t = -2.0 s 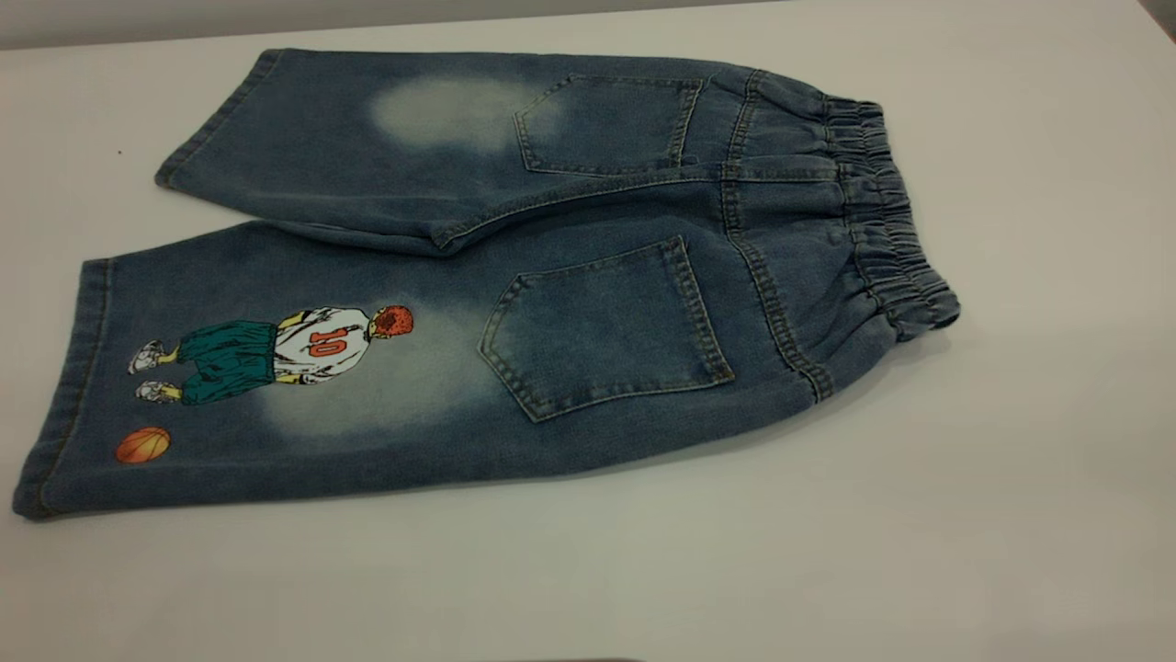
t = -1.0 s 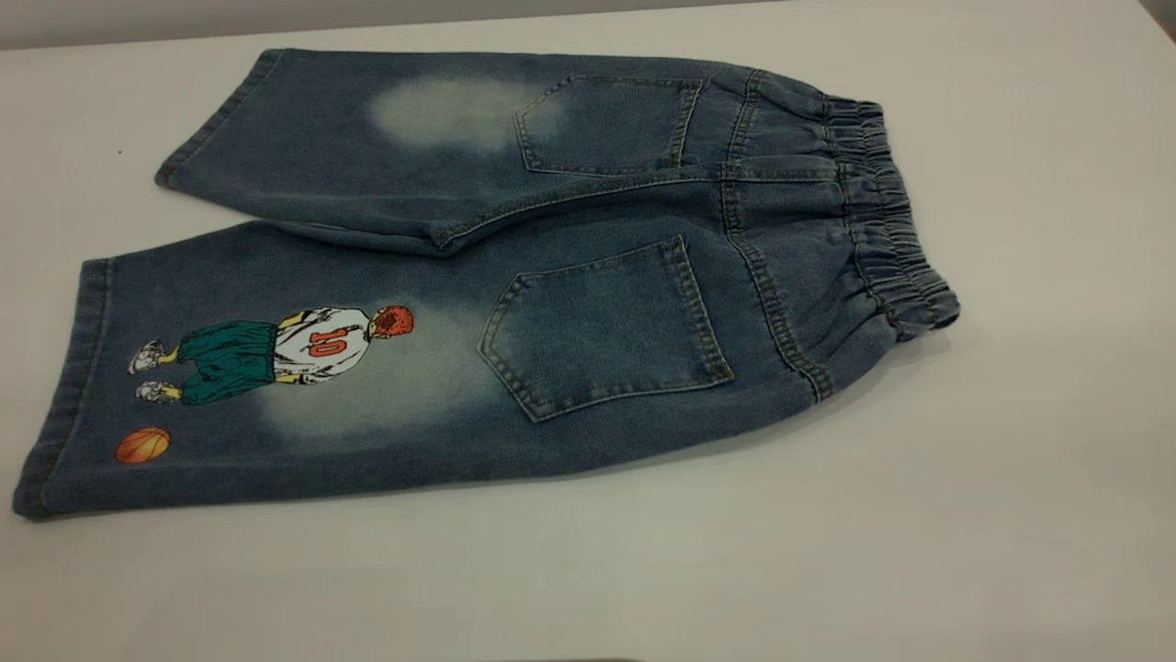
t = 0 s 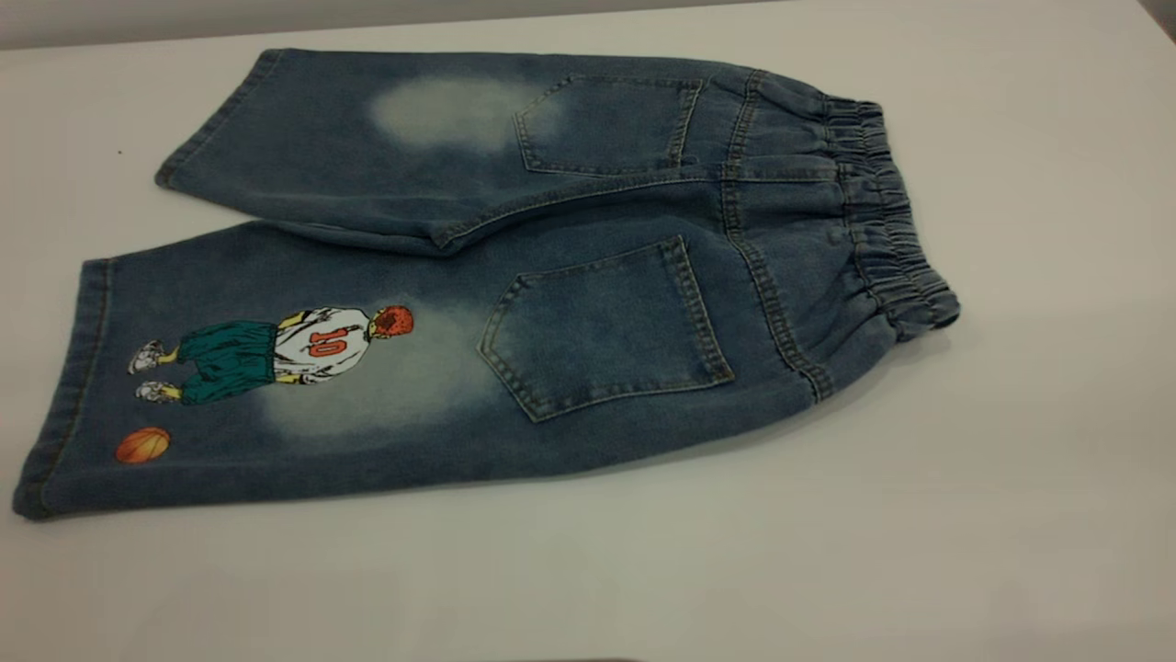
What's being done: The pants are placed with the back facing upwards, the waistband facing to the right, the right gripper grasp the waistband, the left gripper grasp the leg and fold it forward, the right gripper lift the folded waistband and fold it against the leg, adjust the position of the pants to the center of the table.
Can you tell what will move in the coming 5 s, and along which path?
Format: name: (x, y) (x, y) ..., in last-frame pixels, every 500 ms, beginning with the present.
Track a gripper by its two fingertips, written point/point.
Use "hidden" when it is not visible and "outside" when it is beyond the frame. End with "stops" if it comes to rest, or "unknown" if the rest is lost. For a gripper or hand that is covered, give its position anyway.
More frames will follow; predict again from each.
robot's left gripper: outside outside outside outside/(2, 50) outside/(1, 50) outside/(2, 50) outside/(3, 54) outside/(63, 281) outside/(78, 401) (27, 493)/(104, 492) (53, 510)/(117, 510)
robot's right gripper: outside outside (1088, 38)/(1170, 102) (954, 200)/(1021, 261) (916, 277)/(974, 337) (890, 277)/(942, 336) (895, 309)/(910, 327) (894, 311)/(896, 315) stops

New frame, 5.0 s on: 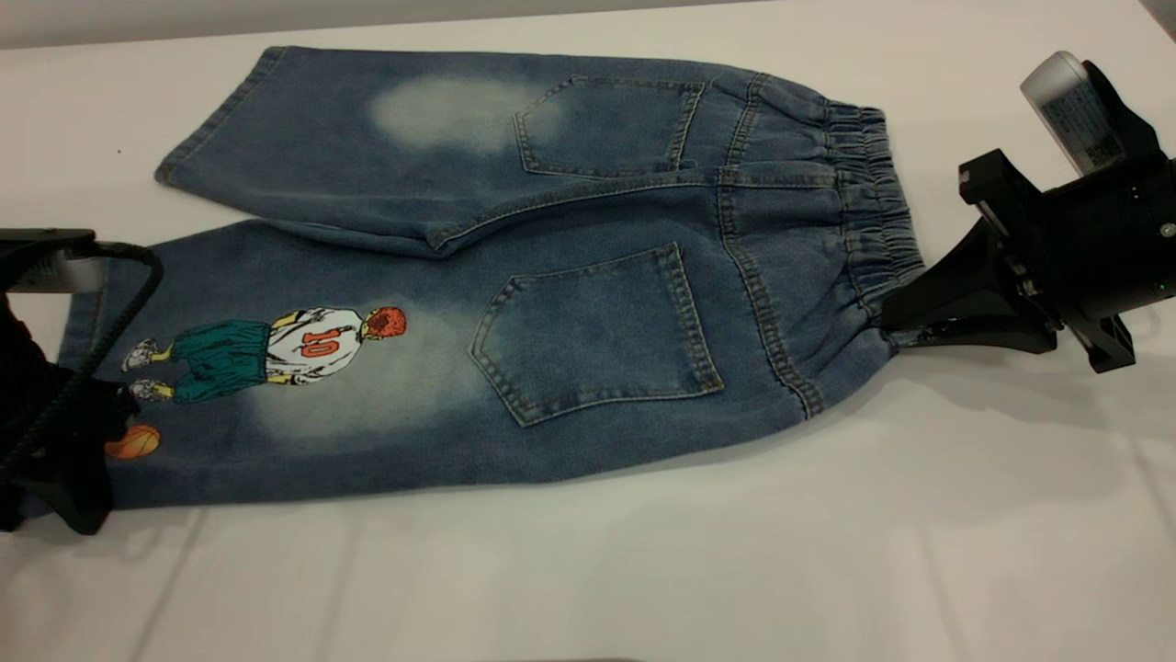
blue denim pants: (498, 278) (496, 269) (469, 193) (499, 167) (530, 141) (557, 108) (583, 84) (596, 91) (591, 100) stops
robot's left gripper: (53, 510)/(117, 510) (61, 444)/(65, 444) outside (53, 47)/(57, 47) (250, 18)/(253, 18) (285, 14)/(288, 14) outside outside outside (299, 40)/(342, 44) (308, 75)/(352, 78)
robot's right gripper: (891, 317)/(893, 320) (882, 308)/(885, 312) (907, 102)/(910, 106) (909, 43)/(912, 47) (902, 67)/(906, 70) (943, 48)/(947, 50) (950, 20)/(954, 22) (956, 0)/(966, 6) outside (855, 4)/(898, 36) (744, 175)/(792, 185)

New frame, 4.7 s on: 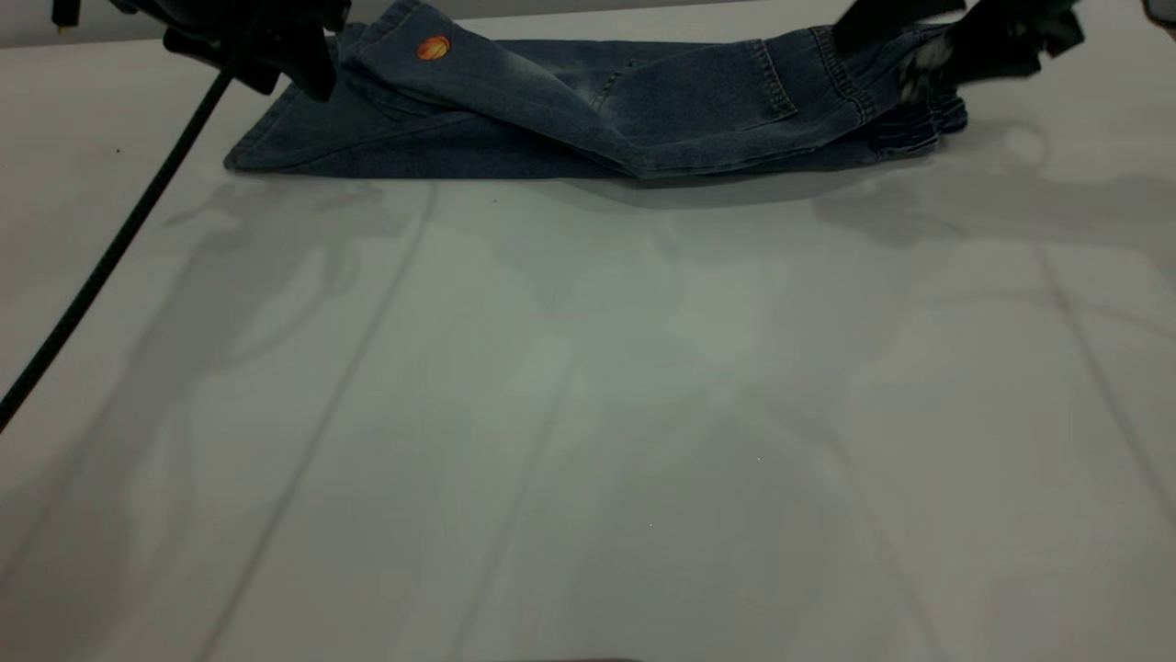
blue denim pants: (588, 103) (588, 103) (602, 96) (616, 88) (616, 88) (616, 88) (601, 88) (574, 88) (551, 88) (528, 81) (514, 78)
robot's left gripper: (296, 70)/(340, 74) (310, 75)/(353, 78) (310, 75)/(354, 78) (314, 66)/(358, 68) (357, 40)/(401, 43) (406, 49)/(450, 53) (412, 50)/(456, 55) (419, 53)/(461, 57) (448, 117)/(488, 121) (571, 111)/(610, 117) outside
robot's right gripper: (843, 57)/(883, 90) (718, 194)/(767, 198) (687, 135)/(732, 142) outside (900, 16)/(953, 37) (894, 89)/(955, 108) (864, 90)/(908, 110) (864, 105)/(868, 107) (865, 90)/(868, 92) outside outside

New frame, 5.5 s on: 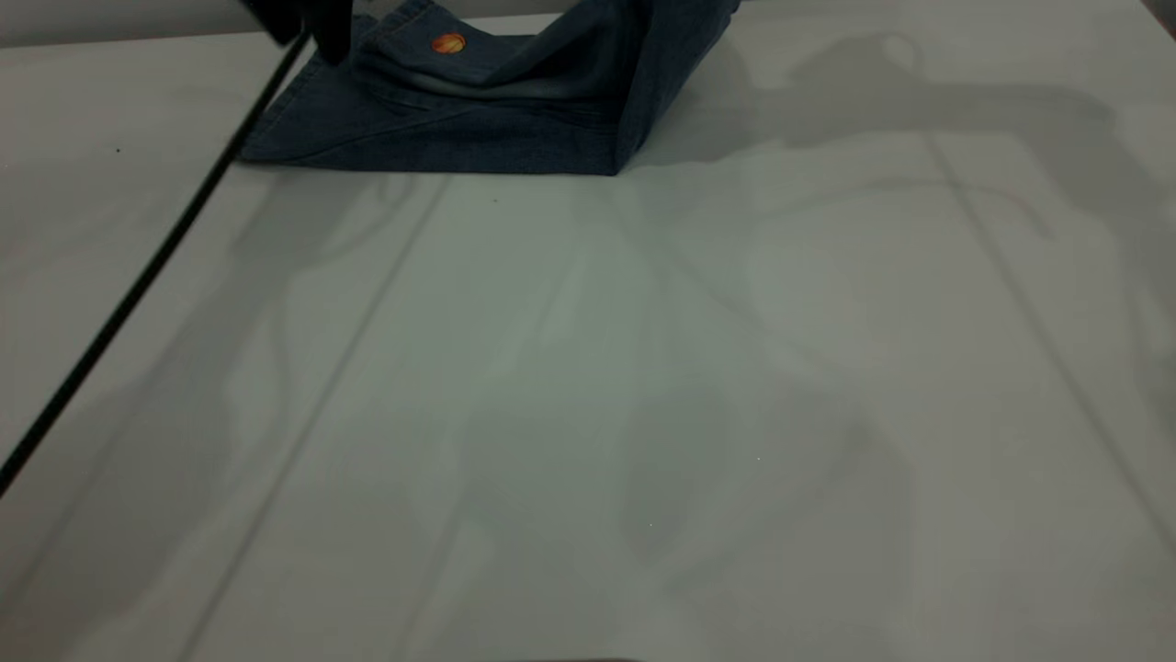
blue denim pants: (514, 79) (505, 79) (527, 84) (533, 89) (523, 91) (513, 93) (504, 95) (500, 96) (500, 97) (540, 112) (609, 131)
robot's left gripper: (320, 31)/(359, 45) (351, 130)/(387, 142) (501, 135)/(537, 145) (424, 38)/(463, 51) outside outside outside outside (473, 90)/(501, 113) (527, 141)/(558, 158) (623, 167)/(654, 187)
robot's right gripper: outside outside outside outside outside outside outside (734, 2)/(790, 15) outside outside outside

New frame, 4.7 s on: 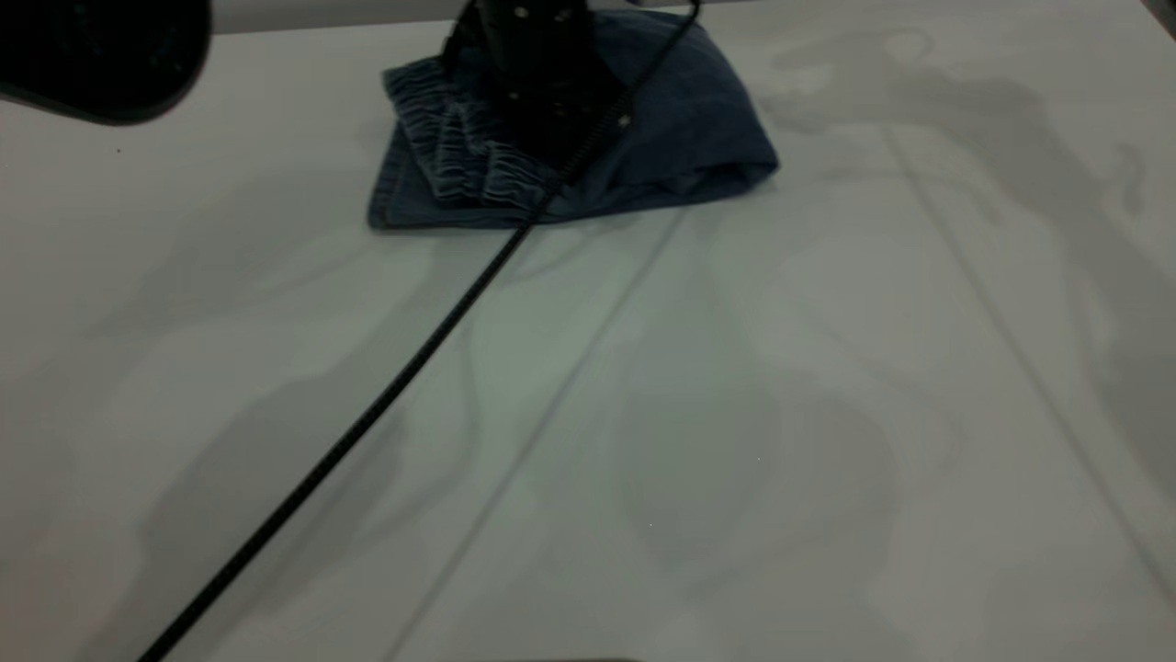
blue denim pants: (573, 125) (637, 136) stops
robot's left gripper: (574, 153)/(605, 171) (643, 151)/(677, 170) outside outside outside outside outside outside outside outside outside

